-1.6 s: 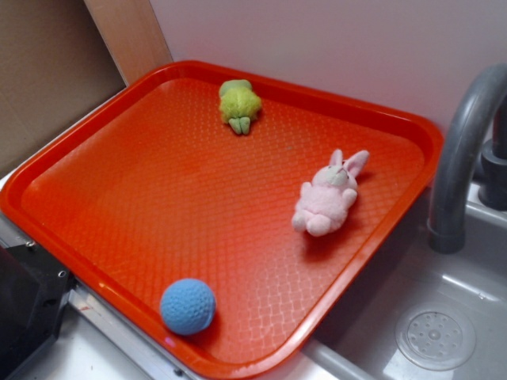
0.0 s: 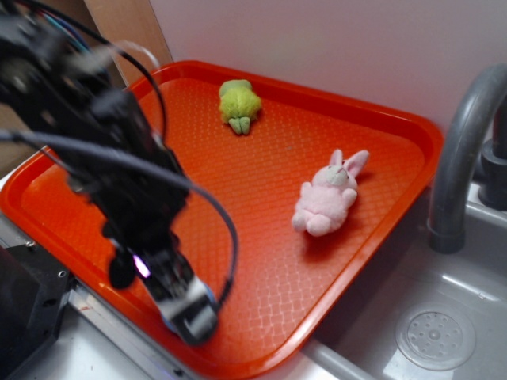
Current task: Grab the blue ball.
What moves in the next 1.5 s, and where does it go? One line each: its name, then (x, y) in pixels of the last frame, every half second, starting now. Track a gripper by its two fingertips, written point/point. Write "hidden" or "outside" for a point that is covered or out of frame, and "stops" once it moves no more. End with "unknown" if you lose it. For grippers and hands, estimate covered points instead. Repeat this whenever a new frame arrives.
blue ball: (188, 306) (177, 276) (92, 138) (25, 28)
black robot gripper: (200, 332)/(169, 270) (196, 318)/(170, 259) (105, 166)/(85, 122) (32, 44)/(17, 13)

